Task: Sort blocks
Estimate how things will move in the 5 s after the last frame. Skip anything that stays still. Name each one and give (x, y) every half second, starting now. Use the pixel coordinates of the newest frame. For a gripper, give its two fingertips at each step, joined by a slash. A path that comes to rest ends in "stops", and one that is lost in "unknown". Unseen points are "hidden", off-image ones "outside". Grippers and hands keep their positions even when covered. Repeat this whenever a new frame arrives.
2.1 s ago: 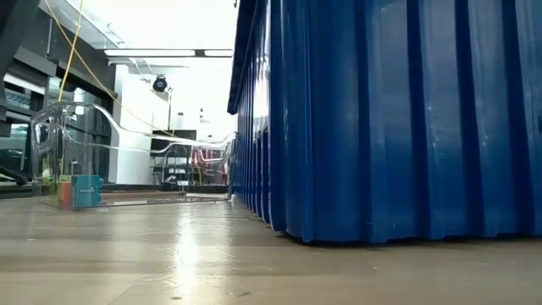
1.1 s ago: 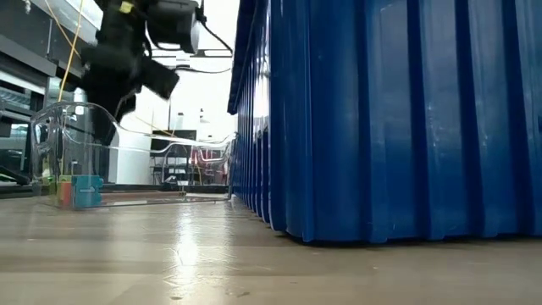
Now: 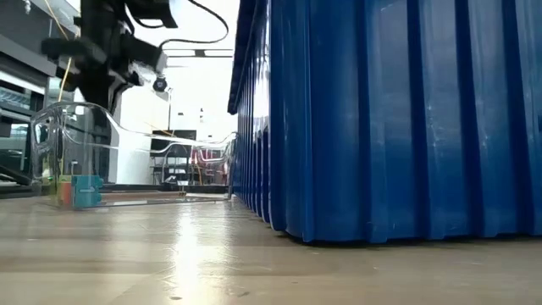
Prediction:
clear plastic bin: (129, 161) (129, 161) (129, 161) (129, 161) (129, 161) (129, 161) (106, 143) (84, 126) (74, 131) (73, 152) (73, 152)
pale yellow-green block: (50, 186) (50, 186) (50, 186) (50, 186) (50, 186) (50, 186) (68, 182) (86, 179) (86, 181) (73, 187) (73, 187)
teal block: (86, 191) (86, 191) (86, 191) (86, 191) (86, 191) (86, 191) (112, 188) (138, 185) (145, 186) (141, 191) (141, 191)
green block: (66, 186) (66, 186) (66, 186) (66, 186) (66, 186) (66, 186) (84, 186) (101, 186) (103, 188) (93, 190) (93, 190)
red block: (69, 192) (69, 192) (69, 192) (69, 192) (69, 192) (69, 192) (94, 189) (119, 187) (125, 186) (118, 188) (118, 188)
white pen: (206, 196) (206, 196) (206, 196) (206, 196) (206, 196) (206, 196) hidden hidden hidden (17, 199) (17, 199)
black robot gripper: (98, 176)/(105, 173) (57, 92)/(64, 89) (11, 76)/(34, 74) (3, 83)/(52, 86) (16, 110)/(59, 114) (36, 136)/(44, 137) (24, 81)/(33, 82) (13, 26)/(23, 26) (23, 38)/(45, 37) (47, 95)/(89, 91) (65, 108)/(81, 105)

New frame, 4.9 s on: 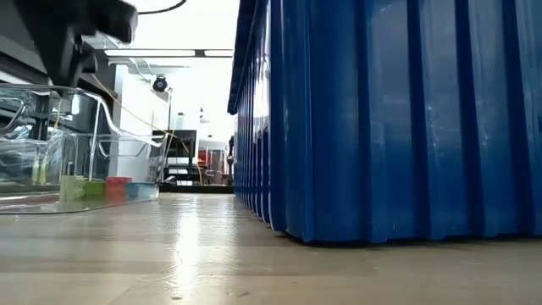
pale yellow-green block: (73, 187) (73, 187) (71, 187) (68, 187) (69, 187) (74, 186) (134, 112) hidden hidden hidden hidden
black robot gripper: (61, 91)/(73, 90) (78, 154)/(105, 147) (71, 175)/(104, 171) (56, 182)/(90, 181) (56, 185)/(86, 187) (70, 185)/(89, 187) (126, 109)/(139, 103) (237, 35)/(245, 24) (242, 37)/(256, 26) (207, 70)/(227, 58) (106, 132)/(130, 122)

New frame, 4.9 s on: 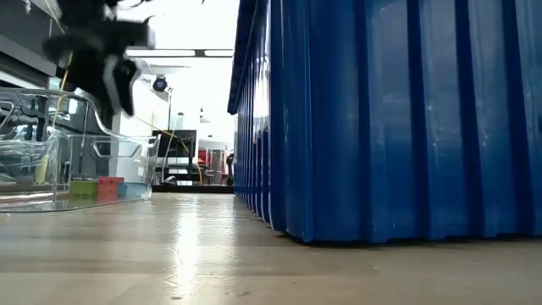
teal block: (131, 191) (131, 191) (131, 191) (131, 191) (131, 190) (123, 177) (119, 131) hidden hidden hidden hidden
black robot gripper: (108, 127)/(132, 116) (93, 164)/(119, 158) (111, 180)/(132, 173) (114, 188)/(133, 181) (124, 187)/(134, 183) (121, 173)/(127, 170) (119, 127)/(124, 125) outside outside (178, 58)/(182, 51) (99, 116)/(115, 117)

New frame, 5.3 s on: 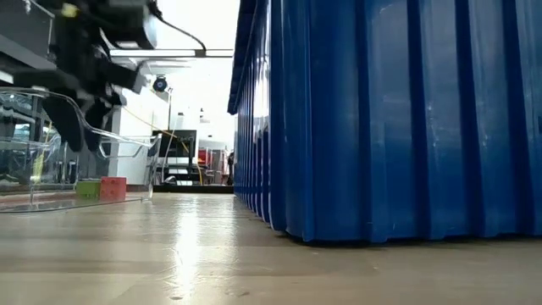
green block: (89, 189) (89, 190) (90, 191) (146, 103) hidden hidden hidden hidden hidden hidden hidden
red block: (113, 188) (114, 188) (116, 188) (116, 188) (116, 188) (116, 188) (116, 188) (116, 188) (121, 188) (124, 188) (125, 185)
white pen: (30, 198) (31, 198) (33, 198) (41, 198) (42, 197) (42, 197) (42, 197) (42, 197) (49, 197) (56, 197) (62, 196)
black robot gripper: (75, 152)/(93, 152) (78, 174)/(91, 170) (83, 189)/(90, 184) (127, 88)/(139, 84) outside outside (180, 82)/(196, 70) (102, 147)/(126, 142) (110, 177)/(133, 173) (115, 177)/(138, 176) (113, 176)/(137, 176)

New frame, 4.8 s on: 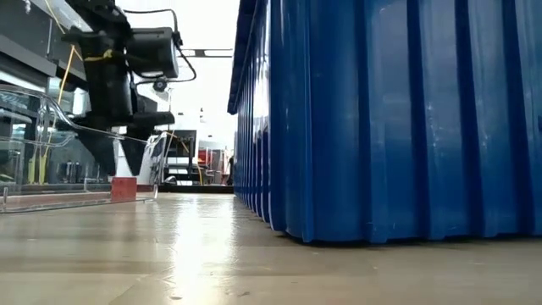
red block: (124, 188) (126, 181) (129, 175) (131, 168) hidden hidden hidden hidden hidden hidden hidden
white pen: (58, 197) (68, 194) (79, 190) (90, 186) (89, 191) (88, 195) (87, 197) (87, 197) (87, 197) (86, 197) (95, 197)
black robot gripper: (112, 176)/(135, 176) (115, 175)/(139, 175) (119, 173)/(142, 175) (123, 171)/(145, 174) outside outside outside (87, 111)/(125, 101) (70, 176)/(117, 171) (86, 193)/(113, 195) (103, 193)/(113, 197)

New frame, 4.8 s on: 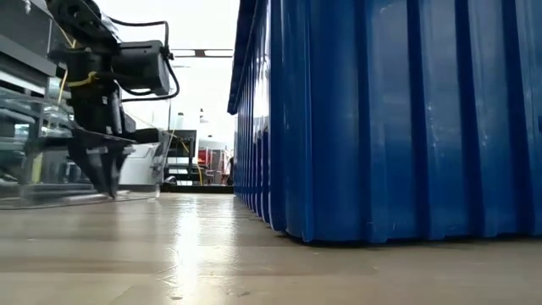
clear plastic bin: (73, 157) (75, 157) (76, 158) (78, 158) (78, 158) (78, 158) (78, 158) (78, 158) (78, 158) (78, 158) (90, 158)
black pen: (61, 193) (64, 193) (67, 193) (69, 192) (69, 192) (69, 192) (69, 192) (69, 192) (69, 192) (69, 192) (106, 176)
black robot gripper: (103, 193)/(113, 197) outside outside outside outside (214, 64)/(229, 58) (95, 133)/(121, 131) (80, 158)/(105, 161) (65, 184)/(88, 190) (69, 191)/(85, 198) (110, 177)/(119, 176)

